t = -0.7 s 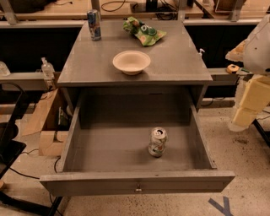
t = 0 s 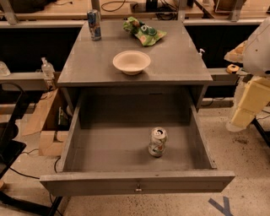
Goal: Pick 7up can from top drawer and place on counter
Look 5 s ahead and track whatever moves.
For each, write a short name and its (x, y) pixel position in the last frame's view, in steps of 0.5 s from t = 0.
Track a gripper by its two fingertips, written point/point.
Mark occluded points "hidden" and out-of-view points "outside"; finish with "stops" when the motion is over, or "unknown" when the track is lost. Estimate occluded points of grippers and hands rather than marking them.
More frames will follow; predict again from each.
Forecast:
silver 7up can: (158, 142) (158, 142) (158, 142) (158, 142) (158, 142) (158, 142) (158, 142) (156, 143) (146, 128) (130, 101) (110, 63)
robot gripper: (224, 57)/(229, 127) (208, 78)/(211, 140) (189, 85)/(188, 140) (174, 89)/(169, 137) (168, 98)/(163, 144) (162, 107)/(157, 150) (152, 120)/(149, 149) (148, 125)/(145, 147) (136, 113)/(134, 133) (118, 87)/(116, 106) (96, 46)/(92, 65)

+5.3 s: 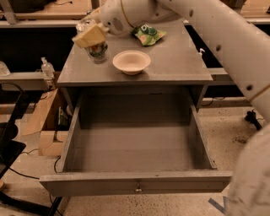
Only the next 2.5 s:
silver 7up can: (93, 41) (85, 31) (87, 36) (90, 46) (88, 51) (88, 49)
robot gripper: (79, 23)/(73, 40) (74, 13)/(66, 27) (78, 21)/(70, 32) (82, 32)/(75, 41) (81, 35)/(74, 44) (85, 28)/(70, 51)

